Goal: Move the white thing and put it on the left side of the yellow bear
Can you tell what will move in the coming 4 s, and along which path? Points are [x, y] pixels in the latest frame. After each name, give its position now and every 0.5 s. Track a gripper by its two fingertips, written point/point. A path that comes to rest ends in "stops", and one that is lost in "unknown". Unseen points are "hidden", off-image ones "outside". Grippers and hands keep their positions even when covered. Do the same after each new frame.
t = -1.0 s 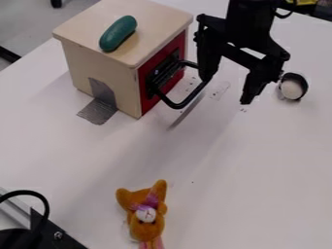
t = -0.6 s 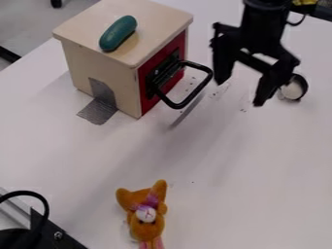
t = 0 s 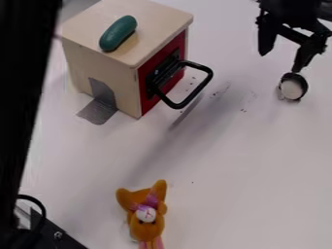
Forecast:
white ball with black band: [293, 87] [293, 87] [285, 85] [290, 60] [259, 29] [128, 72] [73, 112] [58, 135] [61, 149]
black robot gripper: [263, 55]/[295, 72] [276, 73]/[306, 87] [270, 87]/[295, 102] [276, 63]/[301, 76] [242, 34]/[273, 51] [114, 71]/[141, 99] [60, 113]/[85, 133] [45, 137]/[68, 154] [47, 138]/[71, 159]

